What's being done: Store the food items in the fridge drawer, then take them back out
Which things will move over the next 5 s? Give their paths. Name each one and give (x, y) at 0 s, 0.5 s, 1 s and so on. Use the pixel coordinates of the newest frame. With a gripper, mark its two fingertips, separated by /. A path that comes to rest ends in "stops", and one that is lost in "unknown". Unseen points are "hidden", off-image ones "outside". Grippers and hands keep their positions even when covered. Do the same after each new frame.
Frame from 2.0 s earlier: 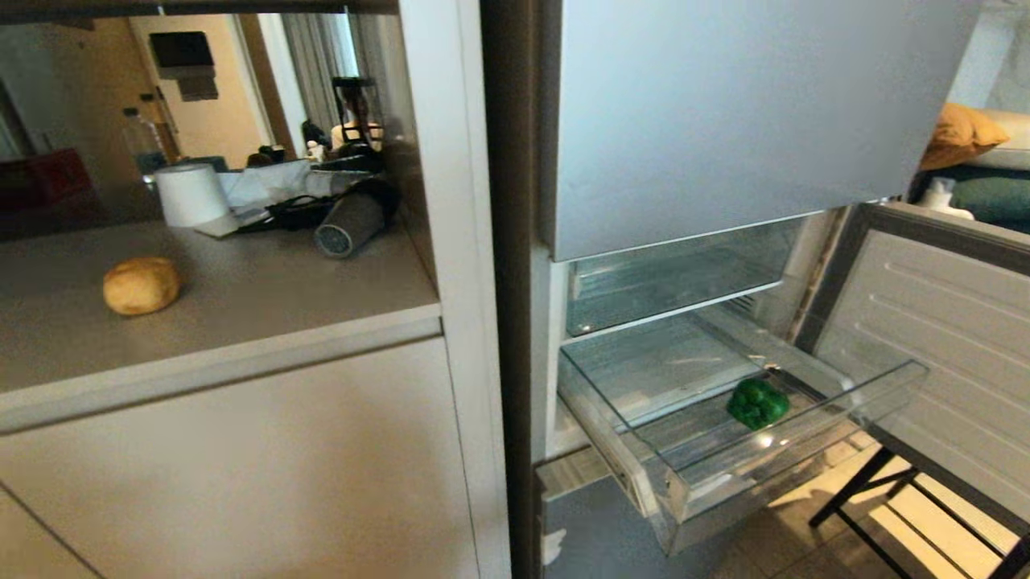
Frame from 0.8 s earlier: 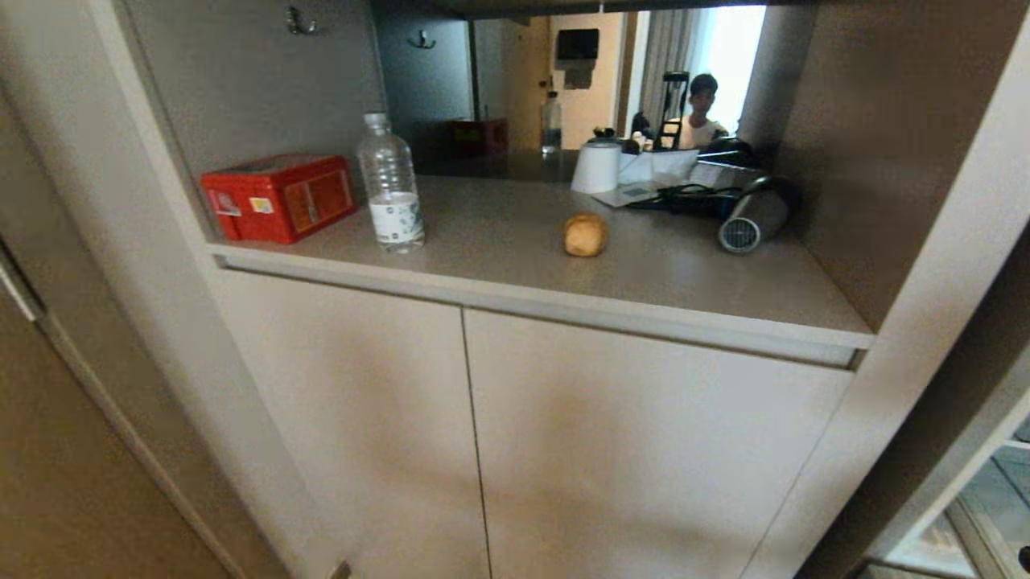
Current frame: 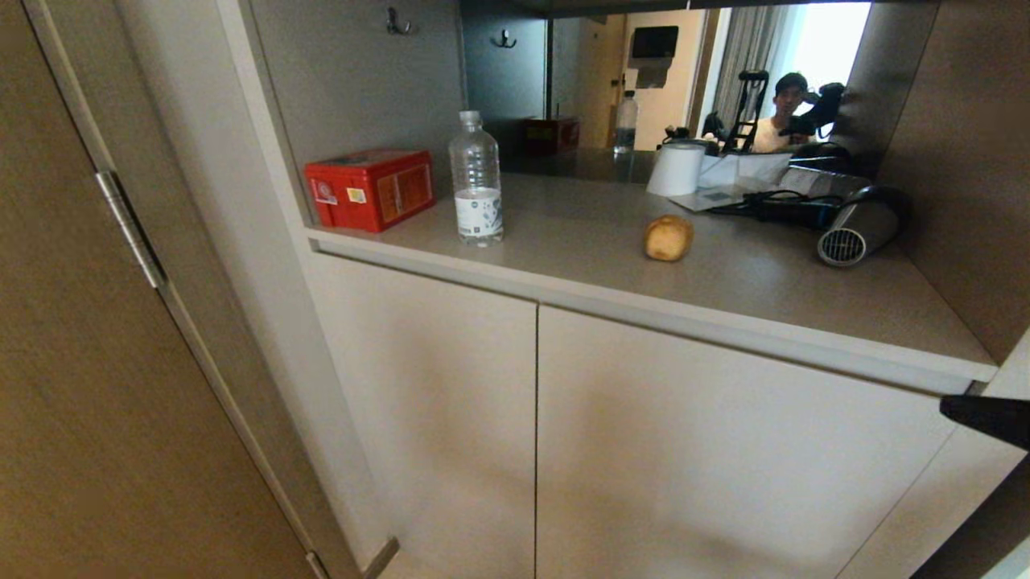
robot's right gripper: (941, 396)/(942, 395) (764, 254)/(765, 253) (667, 225)/(706, 219) (631, 206)/(696, 202) (625, 200)/(698, 199) (632, 202)/(706, 203) (640, 200)/(715, 202) (637, 211)/(710, 213) (636, 219)/(708, 221) (637, 226)/(708, 230) (640, 232)/(711, 235)

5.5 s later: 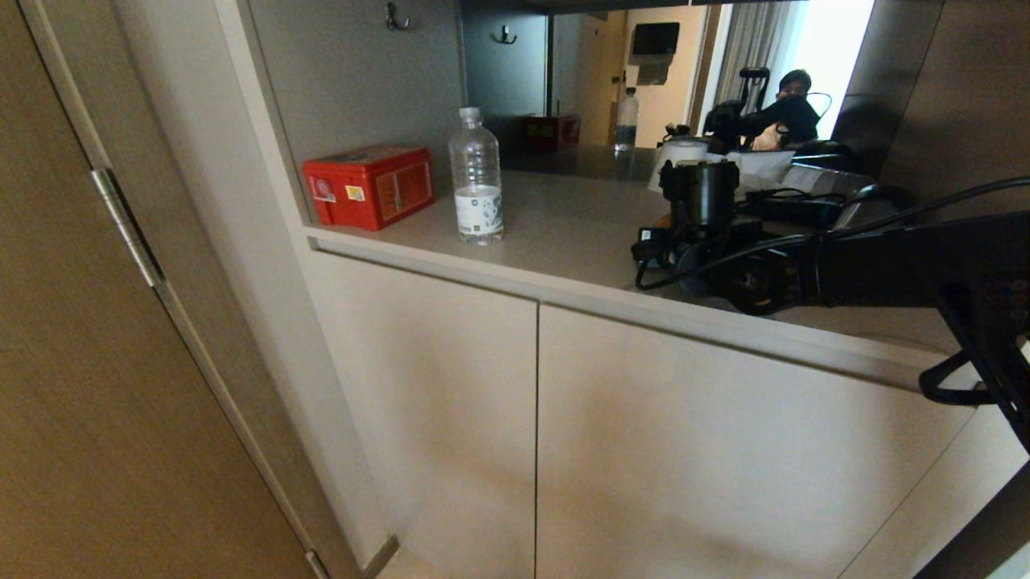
brown potato: (671, 244) (706, 228) (803, 274) (898, 345) (970, 411) (983, 423) (974, 426) (934, 408) (872, 385) (855, 388) hidden
clear plastic fridge drawer: hidden hidden hidden hidden hidden (985, 531) (897, 492) (816, 454) stops
robot's right gripper: (653, 233)/(697, 235) (669, 225)/(716, 228) (749, 260)/(809, 259) (866, 388)/(932, 384) (908, 424)/(976, 419) (917, 428)/(985, 423) (907, 446)/(975, 443) (872, 408)/(940, 412) (822, 387)/(880, 391) (804, 393)/(858, 399) (780, 405)/(829, 410)

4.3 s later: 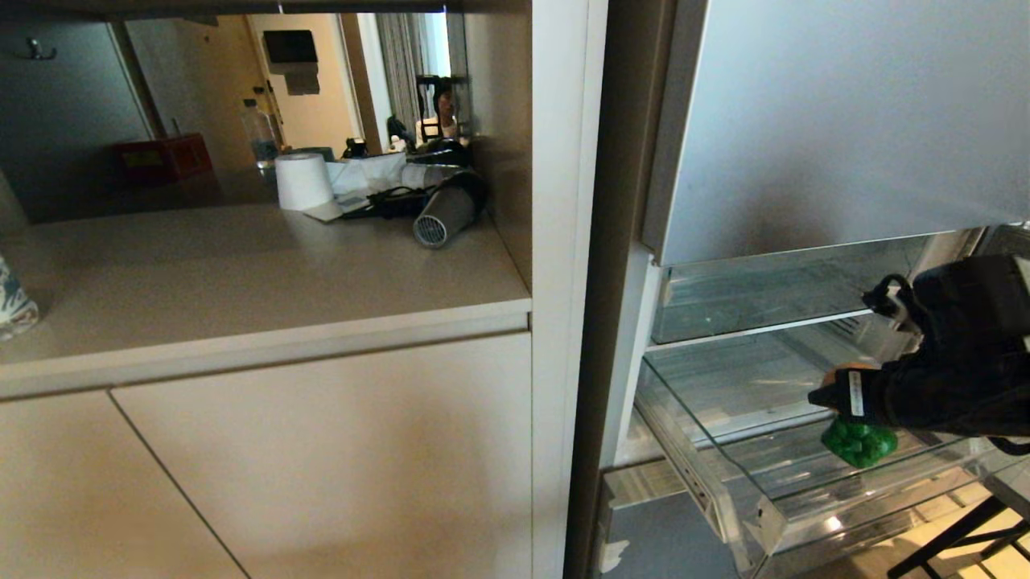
brown potato: (855, 388) hidden hidden hidden hidden hidden hidden (742, 484) (742, 484) (740, 482) (728, 469)
robot's right gripper: (814, 392)/(870, 398) (785, 402)/(835, 407) (770, 412)/(818, 416) (759, 413)/(805, 418) (748, 408)/(810, 415) (744, 404)/(815, 413) (766, 386)/(825, 393) (853, 417)/(855, 417) (940, 507)/(942, 508) (904, 508)/(907, 508) (860, 483)/(862, 483)

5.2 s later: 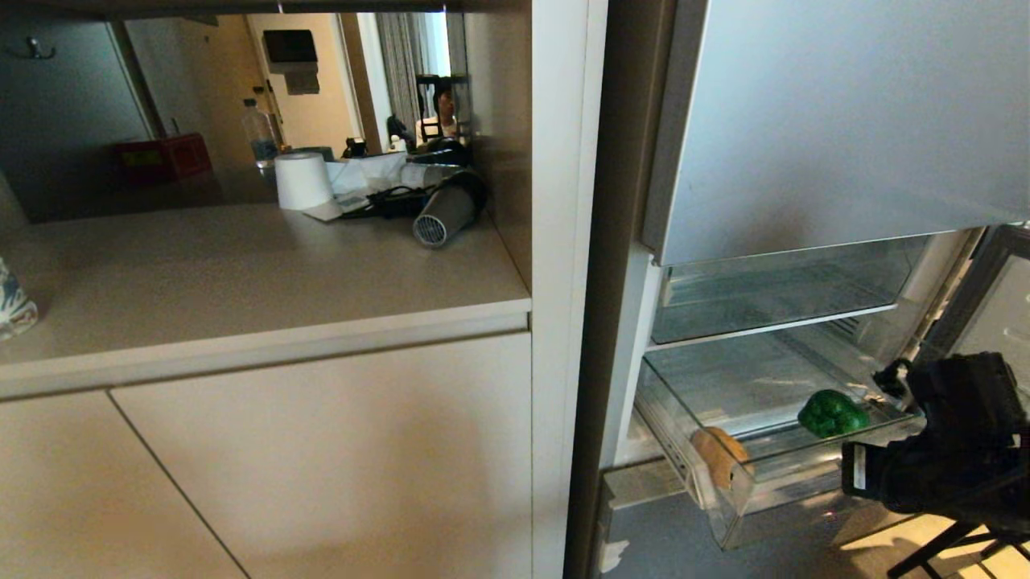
brown potato: (719, 460) (695, 428) (673, 399) (662, 383) (660, 380) (660, 380) (660, 380) (660, 380) (653, 380) (594, 378) (467, 381)
clear plastic fridge drawer: (800, 434) (783, 410) (771, 389) (763, 376) (761, 373) (761, 373) (761, 373) (761, 373) (754, 372) (686, 362) (546, 352)
green bell pepper: (834, 418) (802, 391) (772, 367) (752, 352) (747, 347) (747, 347) (747, 347) (747, 347) (740, 347) (677, 339) (549, 327)
robot's right gripper: (849, 467)/(851, 467) (814, 432)/(816, 433) (784, 400)/(786, 401) (766, 384)/(768, 384) (766, 382)/(768, 382) (825, 426)/(827, 427) (966, 529)/(968, 529) outside outside stops

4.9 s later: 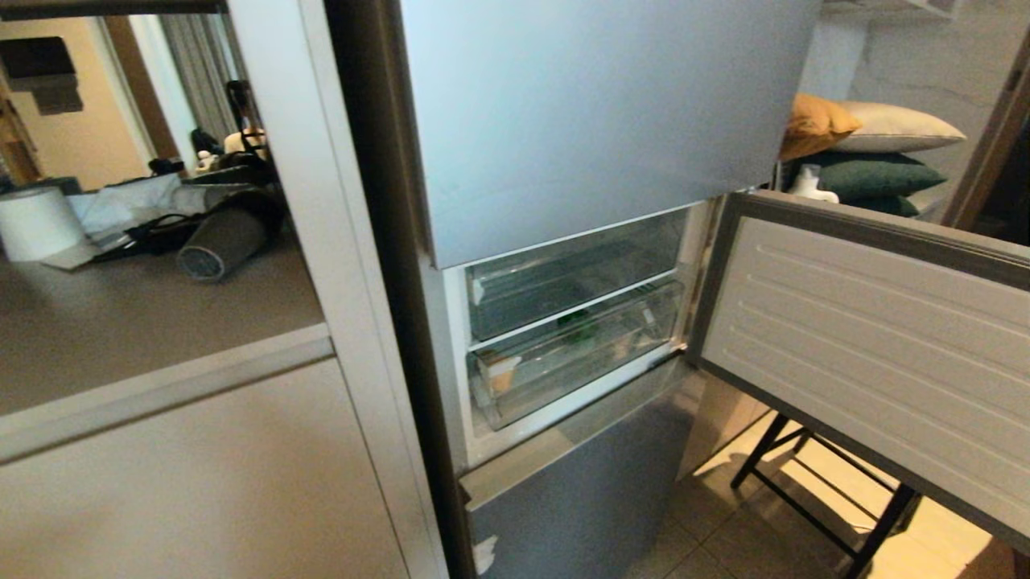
brown potato: (497, 375) (384, 397) (301, 413) stops
clear plastic fridge drawer: (578, 349) (460, 359) (373, 367) stops
green bell pepper: (576, 325) (472, 332) (396, 338) stops
robot's right gripper: outside outside outside outside (1002, 404)/(1005, 404) (911, 353)/(914, 353) (941, 350)/(944, 351) (952, 332)/(954, 332) (934, 318)/(936, 319) (937, 318)/(938, 318) (930, 310)/(931, 311)

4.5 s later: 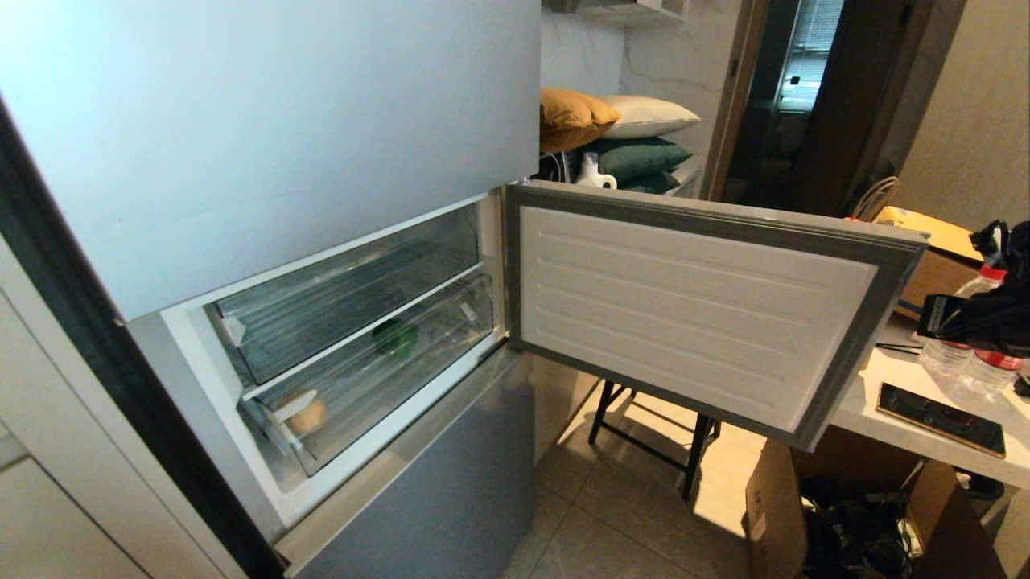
robot's right gripper: (935, 317)/(937, 318) (930, 310)/(932, 311) (928, 307)/(929, 308) (921, 304)/(923, 304) (919, 304)/(921, 304) (908, 307)/(909, 307) (907, 321)/(908, 321) (949, 308)/(950, 308) (925, 301)/(926, 302) (908, 303)/(909, 304) (902, 306)/(902, 307)

